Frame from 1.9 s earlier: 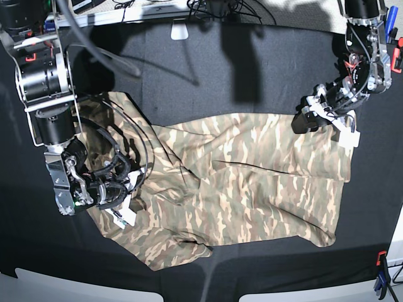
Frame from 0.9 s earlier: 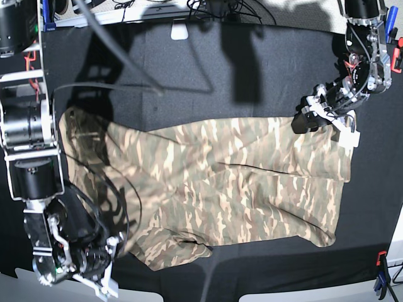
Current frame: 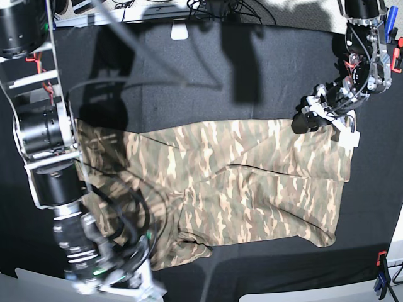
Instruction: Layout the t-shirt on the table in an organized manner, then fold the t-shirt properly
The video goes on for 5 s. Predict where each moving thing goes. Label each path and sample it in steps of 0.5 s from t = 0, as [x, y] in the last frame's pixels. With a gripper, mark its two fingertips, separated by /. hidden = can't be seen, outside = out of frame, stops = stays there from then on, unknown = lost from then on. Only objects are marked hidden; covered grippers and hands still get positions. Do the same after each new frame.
robot's left gripper: [298, 127]/[291, 127] [298, 127]/[291, 127] [298, 127]/[291, 127] [299, 126]/[291, 126] [328, 135]/[319, 130] [338, 125]/[332, 115] [326, 127]/[321, 117] [337, 131]/[334, 125] [332, 126]/[332, 125] [323, 124]/[323, 124] [323, 124]/[322, 124]
robot's right gripper: [141, 258]/[140, 259] [140, 263]/[140, 263] [144, 246]/[137, 254] [149, 230]/[137, 242] [173, 210]/[163, 224] [186, 198]/[177, 215] [171, 179]/[162, 196] [183, 163]/[174, 181] [111, 111]/[105, 128] [85, 121]/[77, 136] [98, 133]/[90, 147]

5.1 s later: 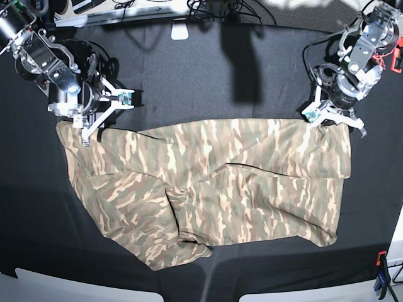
robot's right gripper: [97, 135]/[90, 147] [86, 138]/[75, 153] [78, 160]/[65, 174] [76, 163]/[63, 176] [87, 171]/[74, 185] [83, 178]/[69, 191] [69, 175]/[56, 188] [67, 186]/[66, 187] [67, 186]/[66, 187] [65, 183]/[64, 184] [66, 181]/[65, 182]

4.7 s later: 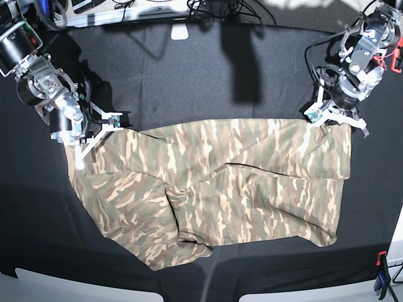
camouflage t-shirt: [203, 185] [203, 185] [203, 185] [203, 185] [203, 185] [204, 185] [205, 176] [205, 160] [205, 146] [205, 137] [205, 133]
robot's left gripper: [327, 123]/[327, 123] [328, 122]/[328, 122] [328, 122]/[328, 122] [328, 122]/[328, 122] [328, 122]/[328, 122] [332, 128]/[331, 128] [335, 128]/[335, 128] [349, 102]/[348, 101] [354, 77]/[354, 76] [359, 70]/[359, 69] [355, 61]/[355, 61]
robot's right gripper: [66, 182]/[66, 182] [66, 181]/[65, 182] [66, 181]/[65, 182] [66, 181]/[65, 182] [69, 178]/[68, 179] [72, 181]/[71, 181] [77, 159]/[77, 160] [52, 157]/[52, 158] [53, 125]/[53, 126] [65, 102]/[65, 103] [65, 84]/[65, 84]

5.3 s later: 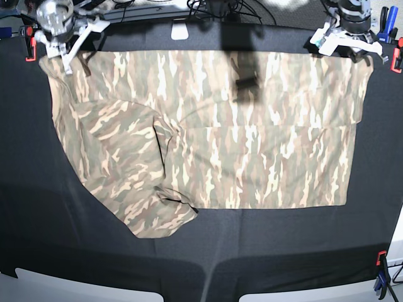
camouflage t-shirt: [205, 131] [204, 126] [202, 121] stops
robot's left gripper: [357, 60]/[357, 60] [355, 53]/[354, 52] [354, 52]/[354, 51] [350, 46]/[349, 46] [355, 52]/[344, 41] [358, 65]/[344, 54] [355, 125]/[340, 115] [334, 196]/[319, 188] [357, 217]/[345, 217] [338, 203]/[327, 206] [343, 203]/[331, 203]
robot's right gripper: [64, 76]/[63, 77] [64, 72]/[64, 73] [60, 64]/[59, 65] [55, 71]/[54, 72] [63, 65]/[54, 78] [74, 70]/[63, 80] [56, 139]/[39, 145] [91, 185]/[71, 191] [98, 183]/[78, 188] [97, 180]/[78, 185] [97, 179]/[77, 183]

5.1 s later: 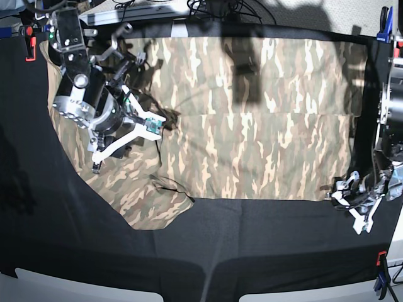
camouflage t-shirt: [201, 120] [201, 120] [201, 120] [201, 120] [201, 120] [201, 120] [201, 120] [201, 122] [200, 127] [197, 119] [195, 114]
robot's left gripper: [341, 202]/[330, 203] [331, 196]/[329, 196] [330, 198]/[329, 198] [330, 198]/[329, 198] [330, 198]/[329, 198] [330, 198]/[329, 198] [330, 198]/[329, 198] [330, 198]/[329, 198] [326, 200]/[326, 200] [344, 178]/[343, 178] [334, 172]/[333, 172]
robot's right gripper: [94, 179]/[74, 183] [95, 179]/[76, 183] [100, 223]/[82, 226] [135, 224]/[120, 228] [131, 228]/[120, 232] [131, 218]/[121, 222] [121, 224]/[110, 227] [111, 229]/[110, 229] [111, 239]/[110, 239] [119, 223]/[118, 223] [112, 218]/[111, 218]

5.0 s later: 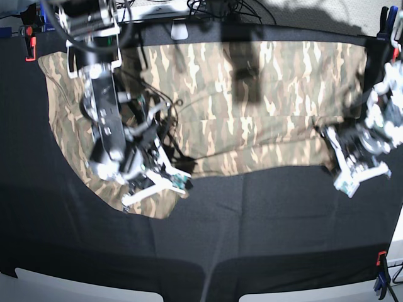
camouflage t-shirt: [195, 114] [188, 104] [186, 99] [186, 99] [186, 99] [186, 99] [186, 99] [186, 100] [184, 102] [182, 105] [181, 107]
robot's left gripper: [334, 172]/[333, 172] [333, 130]/[332, 130] [330, 115]/[330, 114] [330, 115]/[330, 114] [330, 115]/[330, 115] [330, 115]/[330, 115] [330, 115]/[329, 115] [324, 115]/[323, 114] [324, 115]/[323, 115] [329, 118]/[328, 118] [333, 121]/[332, 121]
robot's right gripper: [112, 218]/[111, 218] [93, 174]/[92, 175] [105, 159]/[85, 163] [118, 234]/[96, 238] [112, 224]/[97, 230] [111, 185]/[99, 193] [129, 187]/[119, 194] [132, 172]/[123, 180] [128, 200]/[128, 200] [134, 213]/[134, 213] [128, 219]/[128, 219]

